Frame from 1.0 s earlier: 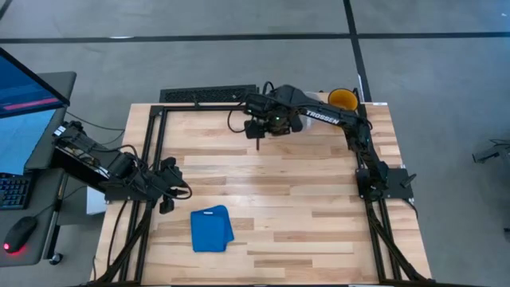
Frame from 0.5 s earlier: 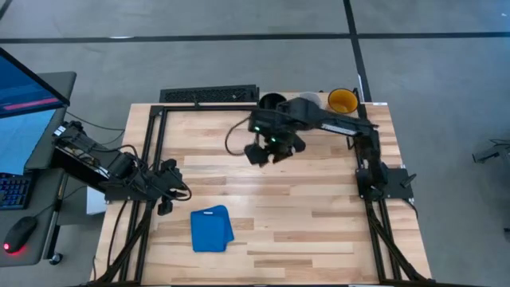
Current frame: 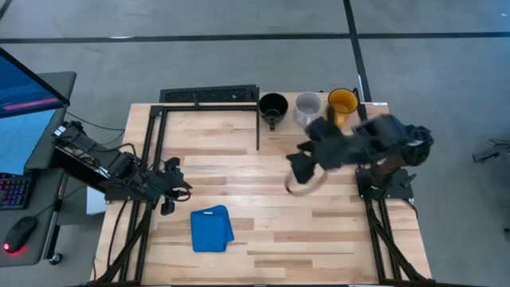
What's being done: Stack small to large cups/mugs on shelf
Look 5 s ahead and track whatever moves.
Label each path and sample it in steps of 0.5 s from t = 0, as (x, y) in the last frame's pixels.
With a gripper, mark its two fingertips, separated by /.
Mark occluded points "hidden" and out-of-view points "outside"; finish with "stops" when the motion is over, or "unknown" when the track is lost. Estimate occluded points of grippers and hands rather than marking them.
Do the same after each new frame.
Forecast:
robot's left gripper: (192, 188)/(191, 193) (204, 173)/(204, 178) (201, 157)/(203, 161) (201, 153)/(203, 157) (211, 157)/(212, 161) (227, 154)/(228, 159) (223, 147)/(224, 151) (210, 141)/(212, 144) (204, 139)/(206, 142) (198, 139)/(200, 142) (193, 139)/(195, 141)
robot's right gripper: (286, 159)/(297, 149) (332, 146)/(337, 128) (356, 139)/(359, 121) (353, 155)/(351, 140) (353, 174)/(346, 159) (346, 177)/(341, 161) (337, 167)/(336, 152) (327, 164)/(327, 150) (323, 155)/(324, 142) stops

